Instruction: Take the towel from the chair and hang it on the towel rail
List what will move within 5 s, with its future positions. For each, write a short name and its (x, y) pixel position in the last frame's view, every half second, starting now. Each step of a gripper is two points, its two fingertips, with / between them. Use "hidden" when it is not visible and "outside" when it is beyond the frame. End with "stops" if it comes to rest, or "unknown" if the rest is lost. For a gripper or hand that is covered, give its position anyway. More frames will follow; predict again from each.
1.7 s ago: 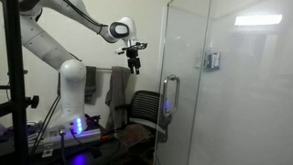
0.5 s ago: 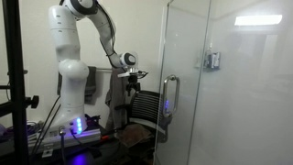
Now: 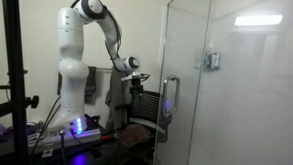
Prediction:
gripper: (140, 99)/(133, 99) (139, 112)/(131, 111) (141, 115)/(132, 116) (140, 114)/(132, 115) (137, 124)/(128, 124) (137, 127)/(127, 126) (139, 130)/(129, 129) (136, 128)/(127, 126) (135, 127)/(127, 125) (137, 129)/(130, 126) (136, 129)/(131, 127)

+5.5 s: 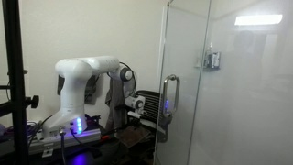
brown and grey towel: (133, 135) (131, 131) (129, 128) (126, 121) (124, 114) (121, 105) (118, 84) (115, 69) (110, 63) (96, 57) (91, 47)
gripper: (135, 130)/(133, 129) (130, 125)/(129, 125) (130, 115)/(129, 115) (130, 103)/(129, 103) (123, 93)/(123, 93) (125, 86)/(125, 86) (120, 65)/(119, 65) (117, 54)/(116, 54) (109, 44)/(108, 44) (92, 39)/(92, 39) (88, 26)/(88, 27)

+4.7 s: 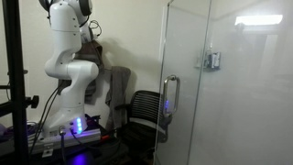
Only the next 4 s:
brown and grey towel: (89, 56) (93, 40) (108, 34) (106, 52) (104, 69) (102, 85) (105, 86) stops
gripper: (87, 36)/(86, 37) (95, 16)/(95, 16) (104, 12)/(104, 12) (106, 32)/(105, 32) (109, 52)/(108, 52) (113, 74)/(110, 74) (115, 74)/(109, 73) (120, 71)/(112, 70) (112, 71)/(104, 69)

